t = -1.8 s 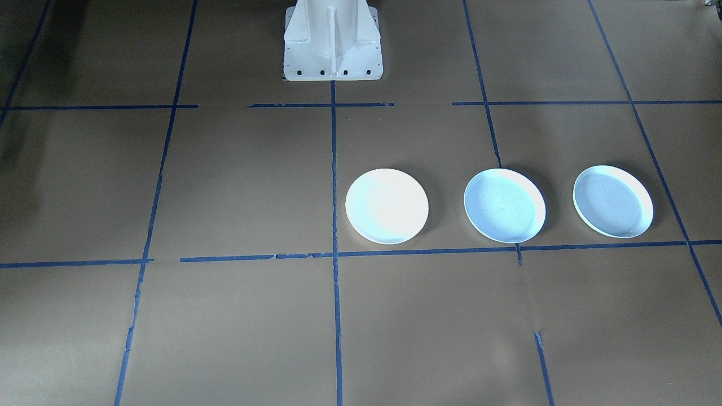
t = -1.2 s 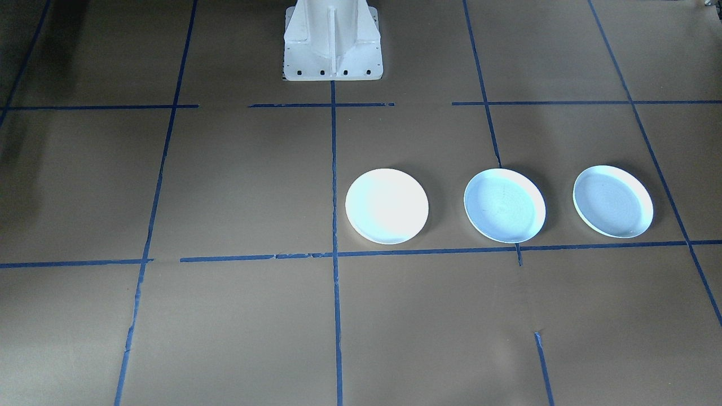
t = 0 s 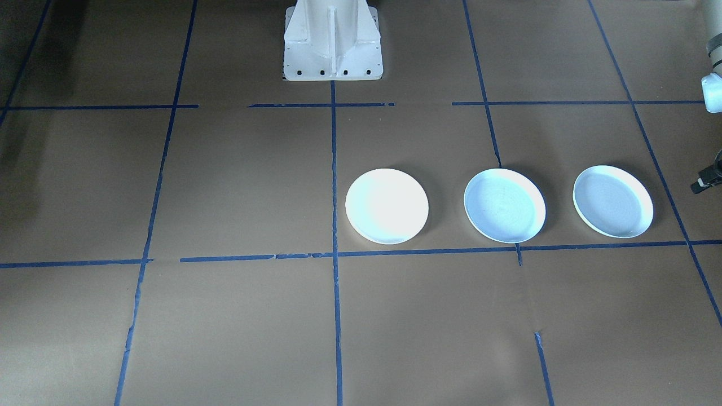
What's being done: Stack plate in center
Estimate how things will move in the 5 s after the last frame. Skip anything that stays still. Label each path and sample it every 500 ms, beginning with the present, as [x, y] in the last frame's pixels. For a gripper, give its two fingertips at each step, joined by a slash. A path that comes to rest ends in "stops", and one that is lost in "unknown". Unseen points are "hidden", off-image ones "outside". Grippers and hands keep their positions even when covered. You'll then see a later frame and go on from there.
light blue plate: [613, 202] [613, 202] [613, 202] [613, 202] [613, 202] [610, 198] [604, 189] [578, 186] [531, 192] [519, 198] [516, 204]
black robot gripper: [692, 186]/[695, 192] [671, 192]/[673, 197] [650, 198]/[652, 202] [636, 202]/[637, 206] [637, 200]/[638, 205] [637, 197]/[638, 201] [634, 188]/[635, 193] [610, 188]/[612, 192] [564, 196]/[565, 199] [553, 201]/[554, 205] [550, 205]/[551, 209]

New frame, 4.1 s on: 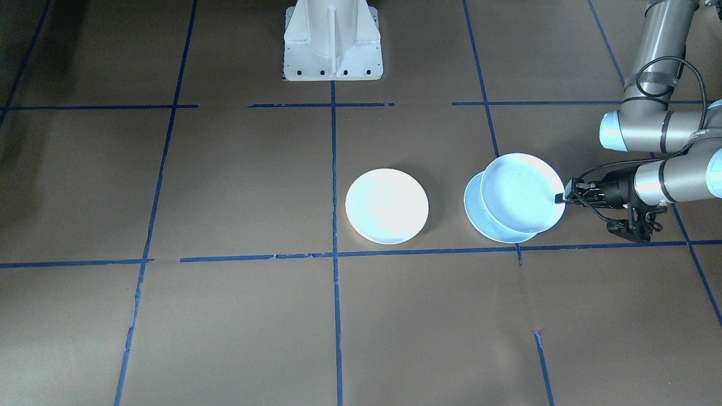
light blue plate: [522, 193] [519, 199] [515, 204] [514, 205] [511, 205] stops
black robot gripper: [555, 197]/[556, 201] [552, 202]/[553, 205] [549, 205]/[550, 210] [548, 206]/[549, 211] [534, 210]/[536, 215] [520, 213]/[522, 218] [499, 213]/[501, 219] [459, 206]/[461, 214] [423, 199]/[424, 208] [418, 197]/[419, 204] [417, 196]/[418, 202]

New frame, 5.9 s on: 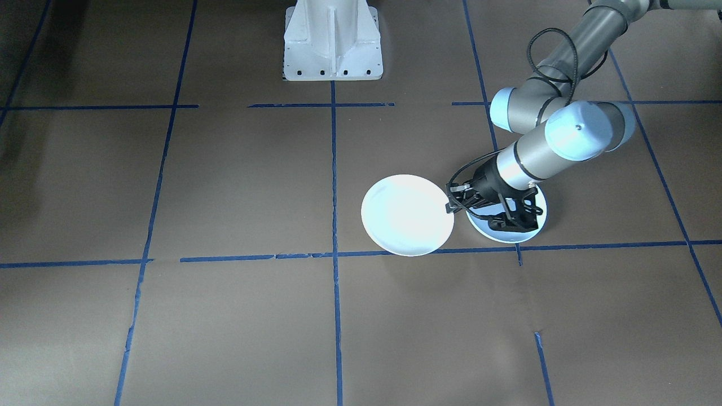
white plate: [407, 215] [451, 210] [495, 204] [514, 202] [512, 203] stops
black robot gripper: [446, 205]/[448, 210] [488, 201]/[490, 205] [530, 196]/[532, 200] [549, 195]/[551, 198] [566, 195]/[569, 200] [605, 196]/[608, 201] [645, 196]/[648, 202] outside outside outside outside

